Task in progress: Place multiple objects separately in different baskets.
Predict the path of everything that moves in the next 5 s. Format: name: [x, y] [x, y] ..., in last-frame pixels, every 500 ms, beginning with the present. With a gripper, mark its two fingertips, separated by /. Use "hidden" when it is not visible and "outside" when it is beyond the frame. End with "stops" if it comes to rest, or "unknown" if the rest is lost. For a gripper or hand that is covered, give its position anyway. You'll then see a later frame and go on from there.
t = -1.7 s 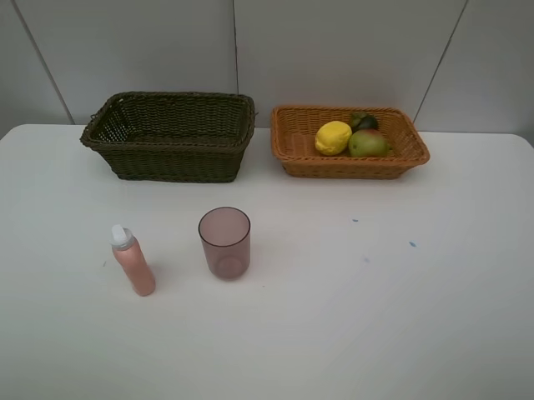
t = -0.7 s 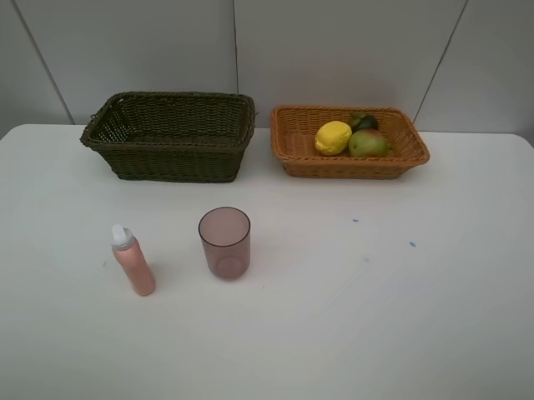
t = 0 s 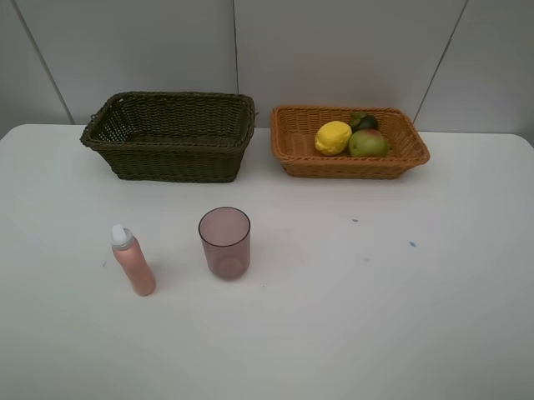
black robot gripper: outside outside outside [9, 206]/[70, 196] [57, 225]/[118, 215] [97, 241]/[159, 231] [99, 255]/[160, 247] [103, 267]/[163, 259] [103, 272]/[163, 264] [119, 268]/[148, 264] [119, 267]/[148, 264]

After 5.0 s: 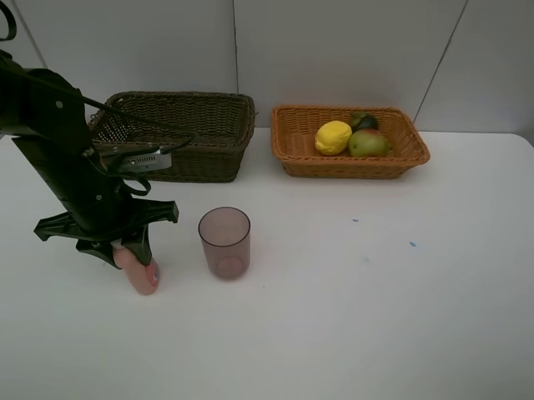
pink bottle with white cap: [135, 262] [128, 246] [118, 221] [89, 125] [76, 60] [96, 79] [117, 99] [137, 118] [144, 129] [149, 122] [149, 122]
black robot gripper: [119, 267]/[148, 264] [112, 250]/[142, 248] [101, 225]/[133, 223] [70, 124]/[104, 128] [57, 55]/[89, 65] [81, 76]/[108, 84] [104, 97]/[127, 103] [128, 118]/[145, 122] [117, 116]/[154, 124] [114, 113]/[154, 123] [97, 92]/[144, 107]

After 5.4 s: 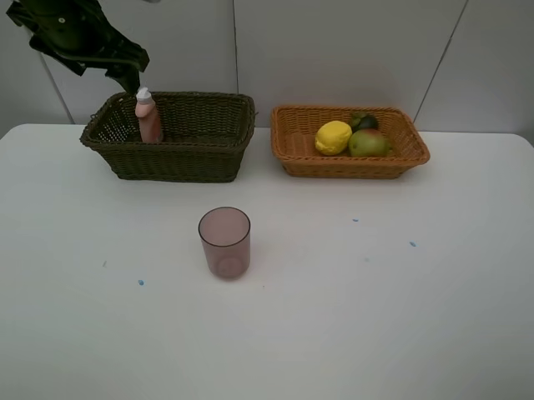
translucent mauve cup: [225, 242] [225, 242] [225, 242] [225, 242] [225, 242] [225, 242] [225, 242] [222, 240] [221, 238] [219, 219] [205, 153]
black robot gripper: [80, 75]/[133, 93] [119, 102]/[167, 126] [154, 127]/[197, 157] [181, 172]/[221, 203] [184, 201]/[220, 232] [184, 213]/[221, 243] [186, 224]/[220, 251] [195, 230]/[213, 244] [202, 233]/[208, 237] [201, 213]/[207, 217] [184, 146]/[191, 150]

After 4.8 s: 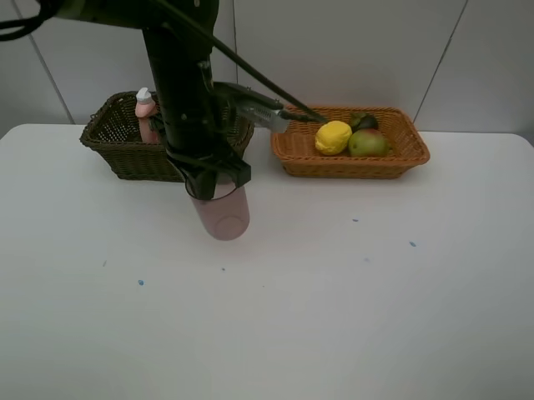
translucent mauve cup: [218, 202] [192, 104] [186, 106] [180, 107] [179, 117] [179, 123] stops
black robot gripper: [199, 195]/[206, 199] [168, 97]/[176, 101] [165, 100]/[173, 104] [163, 103]/[169, 106] [162, 112]/[168, 115] [157, 114]/[172, 122] [148, 110]/[179, 126] [128, 93]/[169, 114] [100, 67]/[148, 91] outside outside

